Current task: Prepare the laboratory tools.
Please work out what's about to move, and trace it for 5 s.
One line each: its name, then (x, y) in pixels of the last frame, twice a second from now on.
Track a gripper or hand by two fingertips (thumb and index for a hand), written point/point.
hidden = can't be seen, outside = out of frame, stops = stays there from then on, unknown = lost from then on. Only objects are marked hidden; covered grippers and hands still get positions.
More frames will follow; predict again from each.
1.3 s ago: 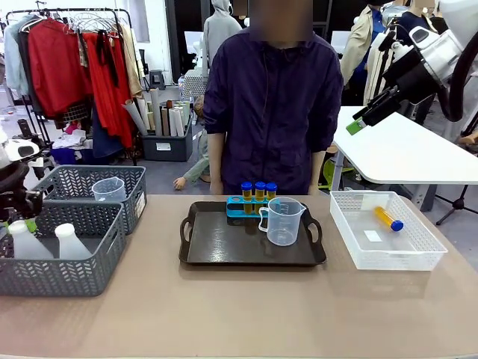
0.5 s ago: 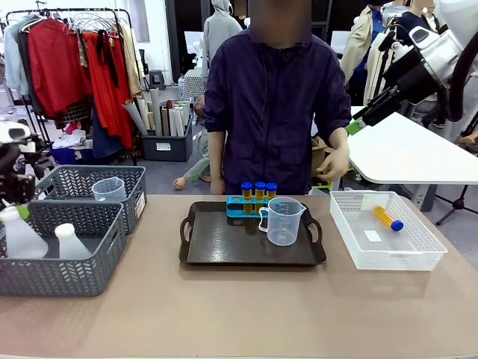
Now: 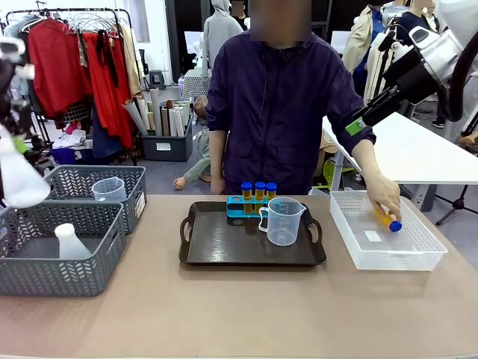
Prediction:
translucent white conical flask: (19, 170) (25, 151) (31, 133) (37, 114) (48, 108) (76, 93) (124, 91) (182, 105) (201, 116) (208, 129) (212, 148)
orange test tube with blue cap: (387, 219) (360, 184) (334, 149) (307, 114) (276, 64) (263, 21) (261, 3) (261, 3) (263, 3) (263, 9) (253, 52)
left gripper: (0, 147)/(20, 151) (3, 125)/(26, 130) (6, 103)/(31, 108) (9, 81)/(37, 87) (22, 74)/(49, 81) (53, 56)/(82, 66) (110, 58)/(132, 70) (170, 76)/(189, 86) (189, 90)/(207, 99) (197, 104)/(214, 112) (201, 125)/(217, 131)
hand on the left: (222, 196)/(218, 205) (220, 197)/(216, 206) (218, 198)/(214, 207) (216, 200)/(211, 208) (215, 201)/(211, 209) (214, 202)/(209, 211) (214, 203)/(209, 212) (214, 203)/(210, 212) (216, 203)/(211, 212) stops
hand on the right: (383, 214)/(399, 220) (356, 178)/(367, 180) (328, 143)/(336, 140) (300, 107)/(305, 100) (269, 55)/(280, 49) (261, 9)/(269, 8) outside outside outside outside (251, 42)/(254, 24)

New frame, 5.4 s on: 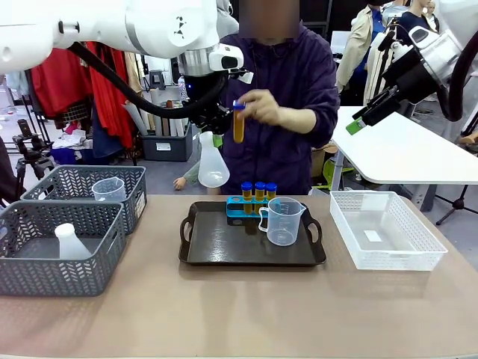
translucent white conical flask: (212, 162) (211, 157) (211, 161) (212, 171) (215, 182) (222, 201) (227, 216) (227, 222) (226, 225) stops
orange test tube with blue cap: (239, 121) (236, 168) (235, 189) (236, 194) (236, 198) stops
left gripper: (202, 139)/(218, 146) (200, 135)/(216, 142) (201, 139)/(217, 146) (204, 149)/(219, 156) (208, 161)/(223, 168) (216, 181)/(231, 188) (222, 196)/(236, 203) (222, 202)/(236, 209) (222, 203)/(236, 211) (221, 199)/(240, 208) (220, 191)/(243, 202)
hand on the right: (238, 115)/(238, 101) (237, 161)/(233, 154) (256, 184)/(253, 182) (289, 190)/(290, 193) (314, 196)/(319, 201) outside outside outside outside outside outside

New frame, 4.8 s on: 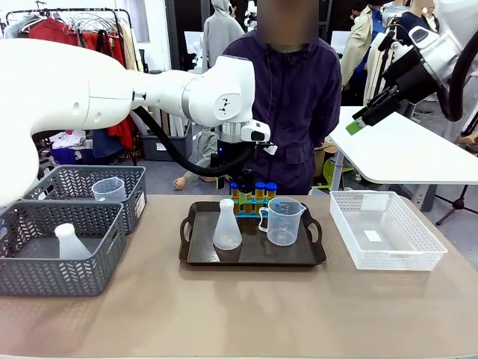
left gripper: (220, 192)/(243, 203) (221, 190)/(244, 202) (222, 188)/(246, 201) (227, 178)/(251, 186) (218, 154)/(238, 159) (206, 127)/(220, 130) (189, 111)/(199, 113) (177, 107)/(184, 110) stops

